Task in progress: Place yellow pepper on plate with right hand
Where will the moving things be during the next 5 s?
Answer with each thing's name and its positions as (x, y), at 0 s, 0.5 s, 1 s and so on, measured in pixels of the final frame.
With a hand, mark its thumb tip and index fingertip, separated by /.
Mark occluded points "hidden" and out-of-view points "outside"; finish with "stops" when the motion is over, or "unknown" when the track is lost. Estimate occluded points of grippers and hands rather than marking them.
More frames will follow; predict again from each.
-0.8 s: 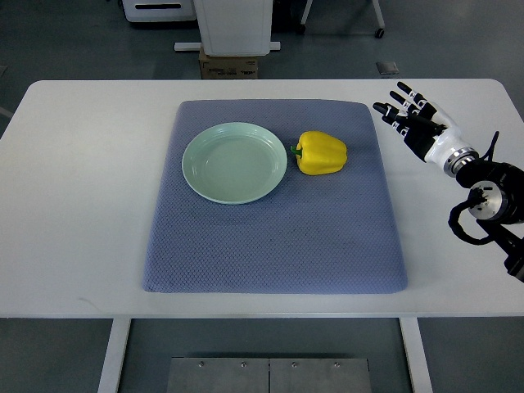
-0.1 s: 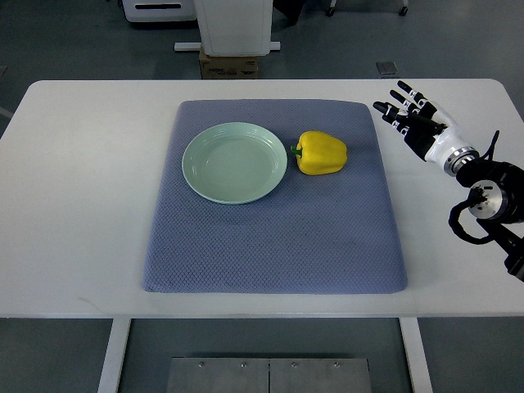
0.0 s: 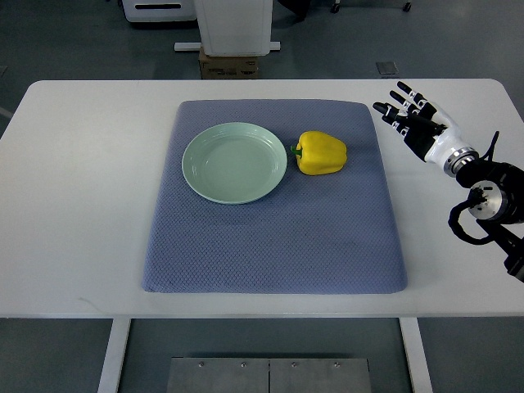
five-fingered robot hand: (374, 106)/(399, 84) (375, 104)/(399, 82) (380, 102)/(404, 80) (387, 102)/(412, 80) (393, 97)/(420, 74) (384, 97)/(410, 65) (360, 107)/(382, 60) (335, 121)/(352, 59) (312, 153)/(316, 83) (304, 167)/(301, 97) (306, 174)/(302, 108)

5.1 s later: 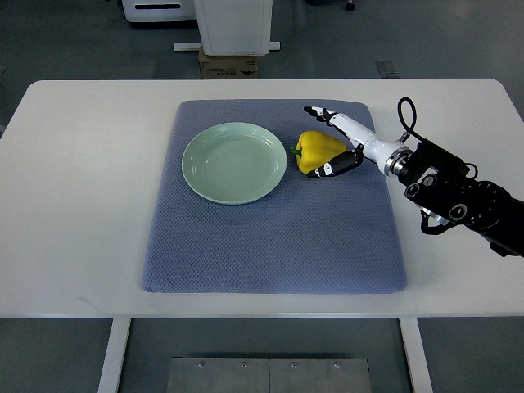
yellow bell pepper: (320, 153) (320, 154) (314, 144) (298, 114) (273, 118) (255, 133) (249, 151) (251, 157) (254, 165) stops
five-fingered robot hand: (308, 174)/(305, 108) (308, 173)/(305, 122) (303, 162)/(299, 121) (286, 132)/(282, 89) (262, 137)/(256, 93) (245, 152)/(236, 108) (240, 171)/(229, 128) (241, 176)/(232, 134) (245, 183)/(234, 128) (241, 173)/(232, 106) (247, 134)/(251, 65)

